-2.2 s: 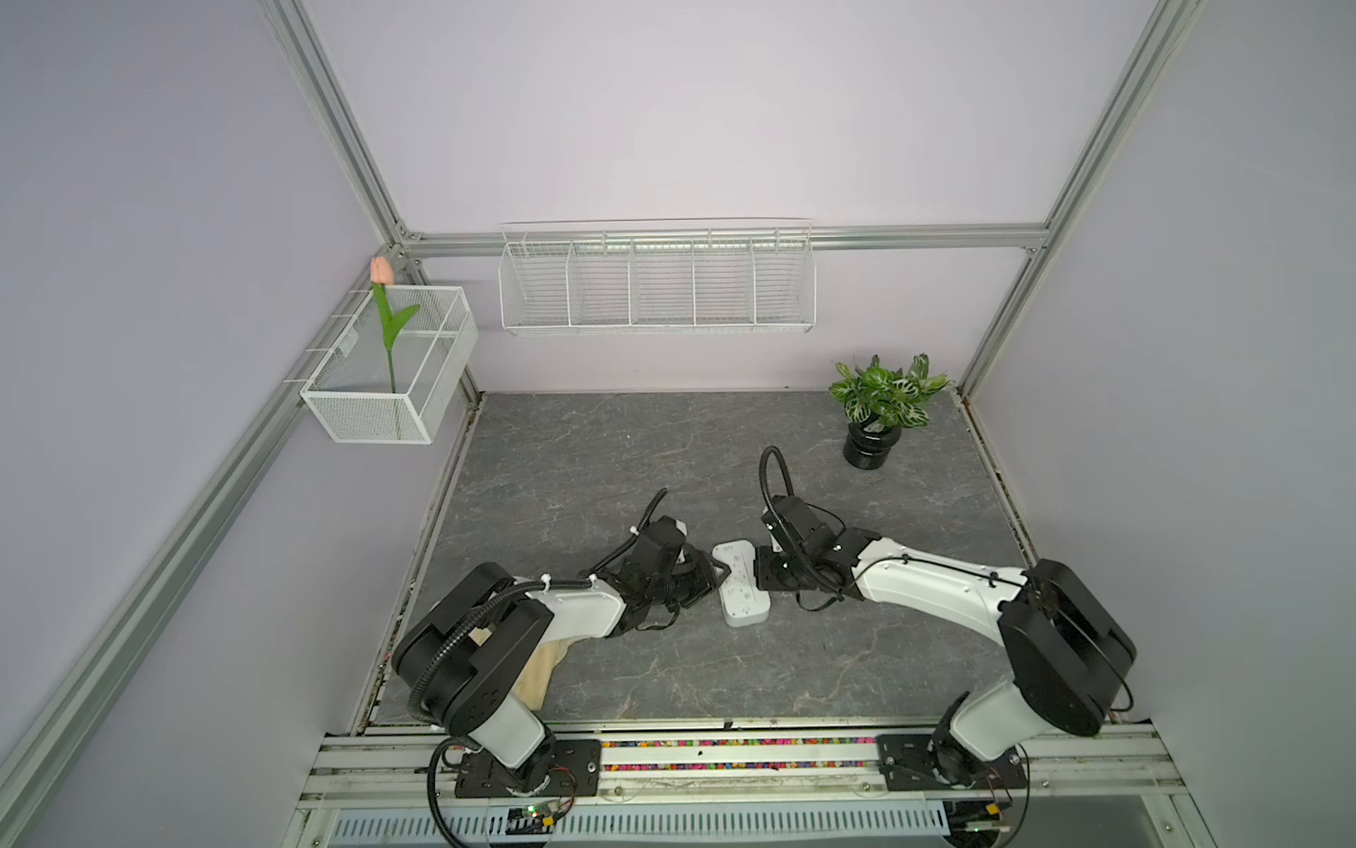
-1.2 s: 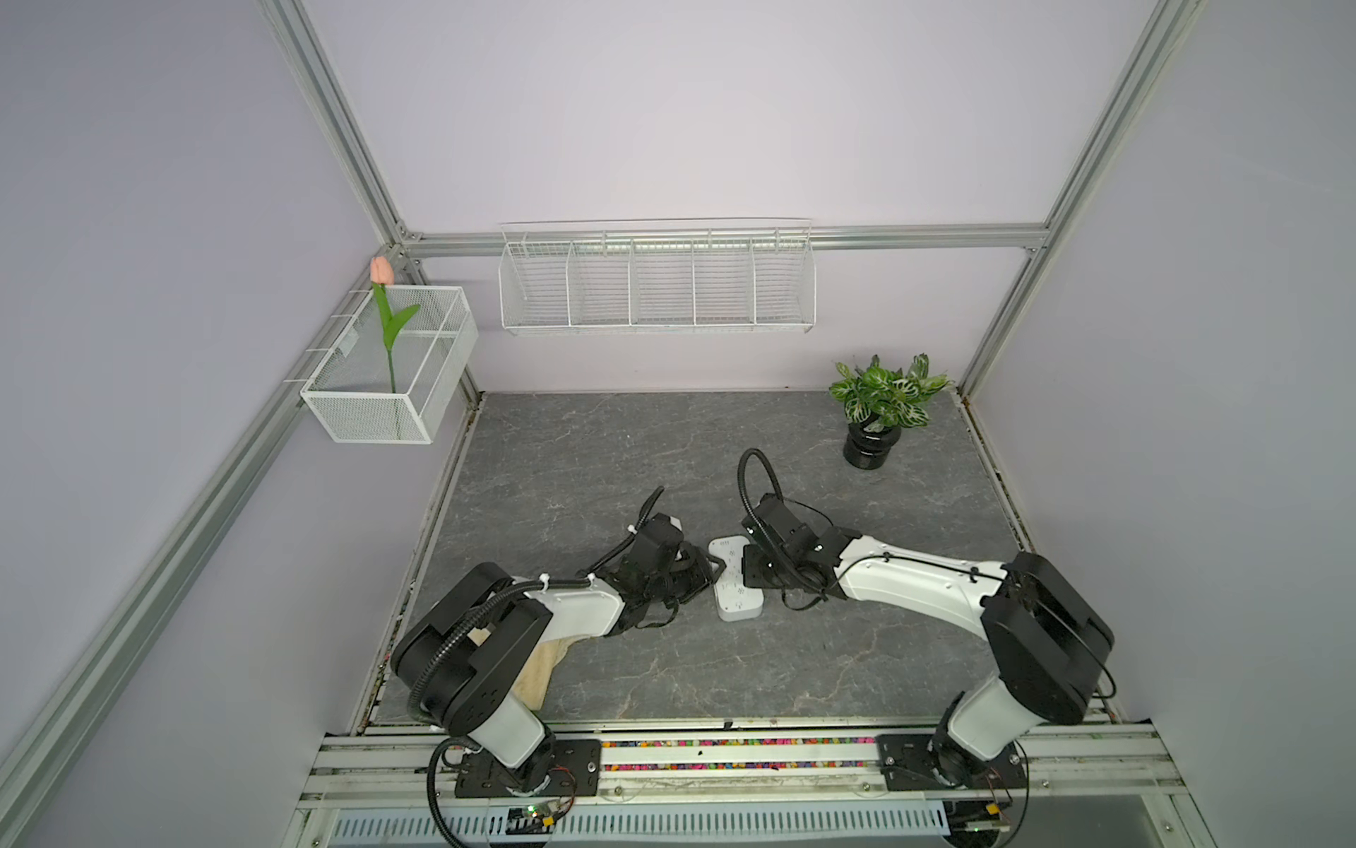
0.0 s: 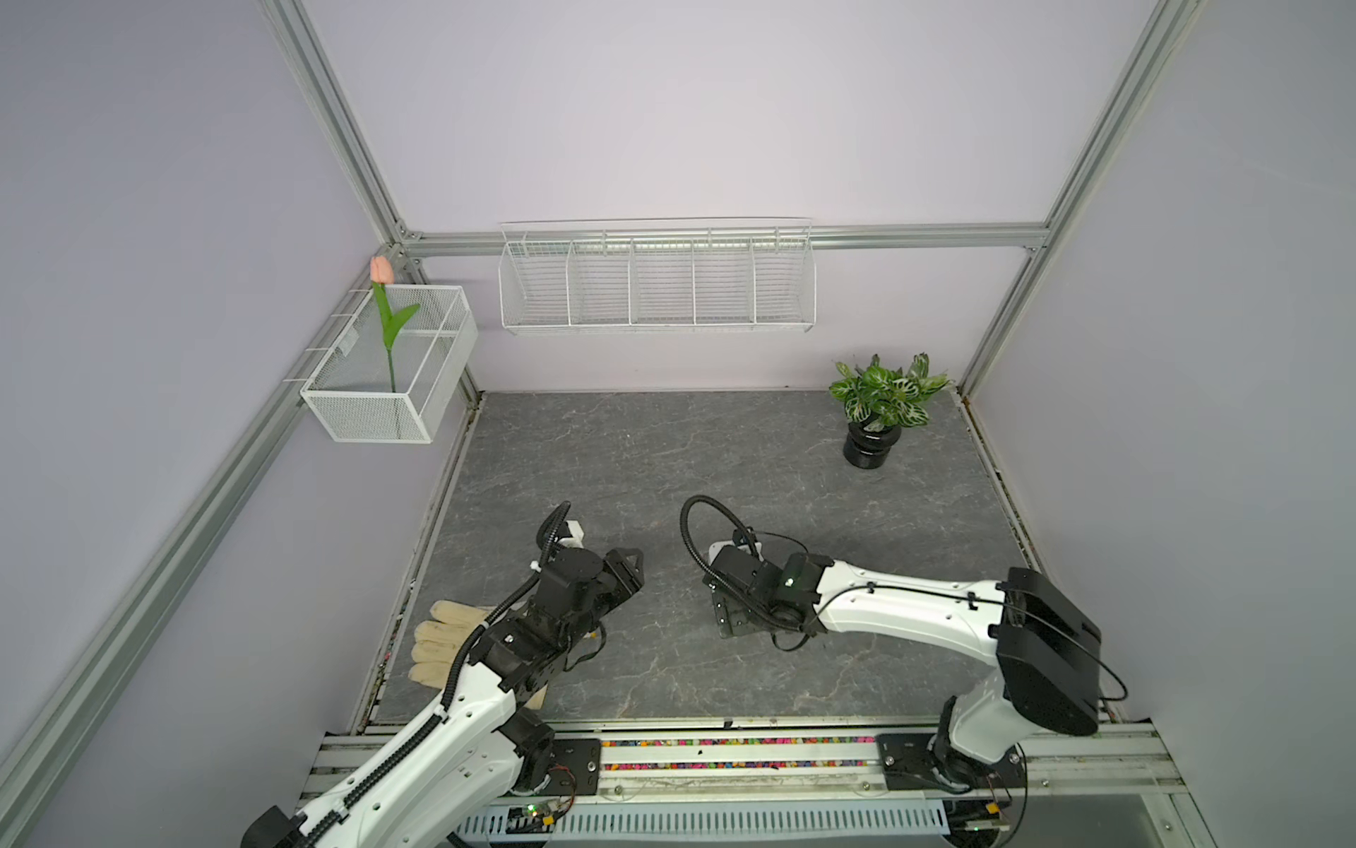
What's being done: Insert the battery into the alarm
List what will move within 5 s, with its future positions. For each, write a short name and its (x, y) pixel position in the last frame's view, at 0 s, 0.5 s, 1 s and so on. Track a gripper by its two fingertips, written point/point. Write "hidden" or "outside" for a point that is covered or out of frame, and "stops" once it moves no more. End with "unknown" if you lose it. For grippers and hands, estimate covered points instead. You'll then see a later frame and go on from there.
white digital alarm clock: (733, 583) (733, 583) (733, 583) (733, 582) (732, 572) (731, 555) (728, 546) (725, 545) (704, 547) (670, 551) (670, 551)
robot's left gripper: (614, 572)/(640, 553) (613, 574)/(639, 554) (614, 576)/(639, 555) (621, 581)/(646, 561) (633, 576)/(660, 556) (691, 539)/(716, 530) (698, 538)/(721, 531) (707, 541)/(725, 535) (690, 544)/(712, 537) (655, 542)/(684, 547) (668, 538)/(686, 553)
robot's right gripper: (724, 612)/(771, 601) (717, 615)/(764, 605) (713, 613)/(763, 603) (717, 606)/(758, 599) (723, 603)/(763, 598) (717, 583)/(751, 575) (719, 583)/(752, 573) (717, 585)/(751, 573) (717, 580)/(760, 564) (804, 564)/(855, 562) (845, 561)/(899, 565)

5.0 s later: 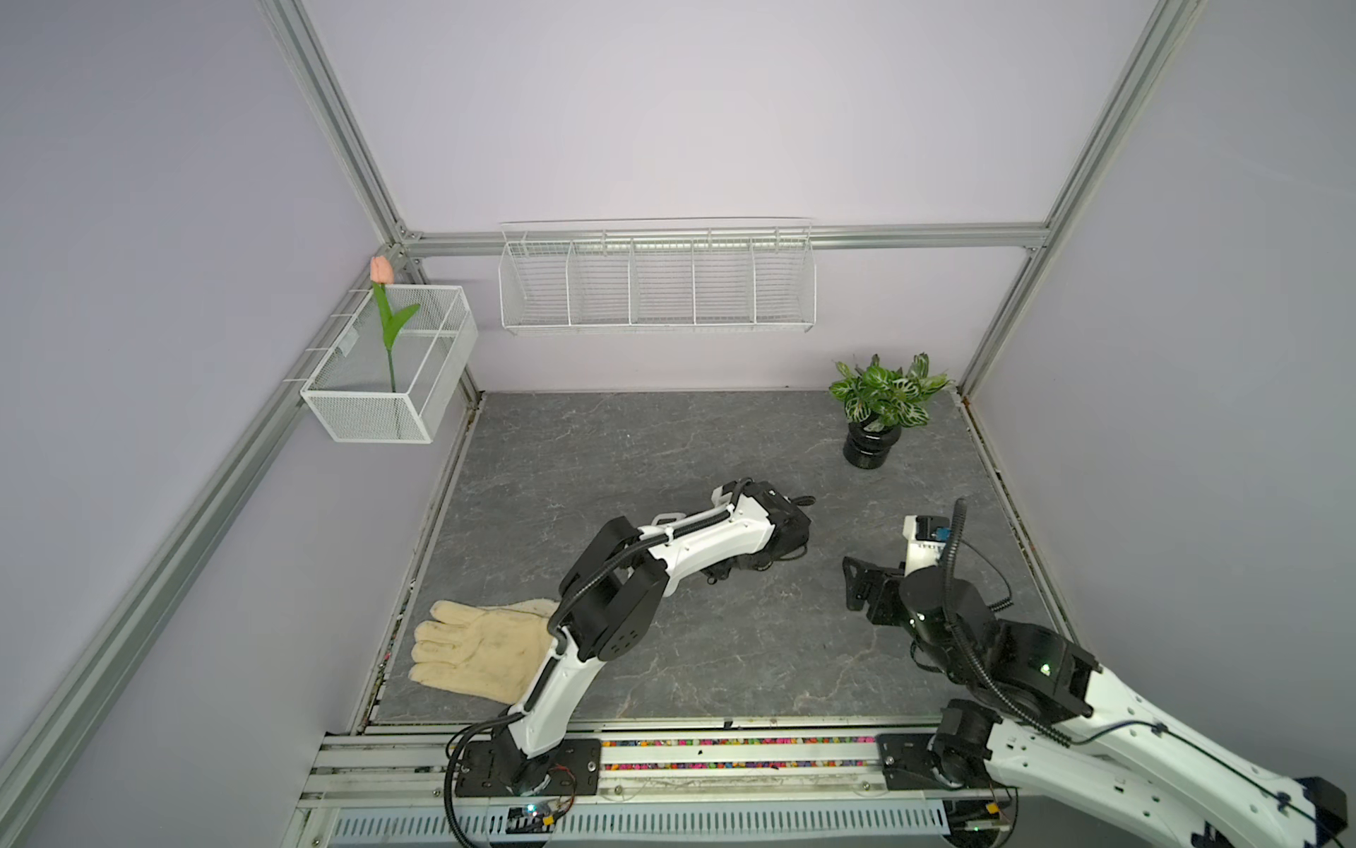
white digital alarm clock: (670, 551) hidden hidden hidden hidden hidden (678, 585) stops
robot's left gripper: (668, 538)/(686, 553) (674, 553)/(688, 570) (682, 562)/(695, 581) (692, 580)/(711, 604) (752, 564)/(789, 585) (633, 496)/(683, 491) (504, 486)/(566, 460) (492, 512)/(549, 489) (503, 514)/(558, 497) (518, 521)/(571, 512) (505, 509)/(558, 496)
robot's right gripper: (845, 561)/(899, 565) (854, 565)/(908, 571) (854, 568)/(908, 573) (854, 569)/(908, 574) (863, 568)/(916, 573) (873, 557)/(925, 561) (874, 524)/(935, 524) (915, 502)/(971, 514) (908, 521)/(959, 531) (893, 508)/(943, 512) (895, 500)/(943, 505)

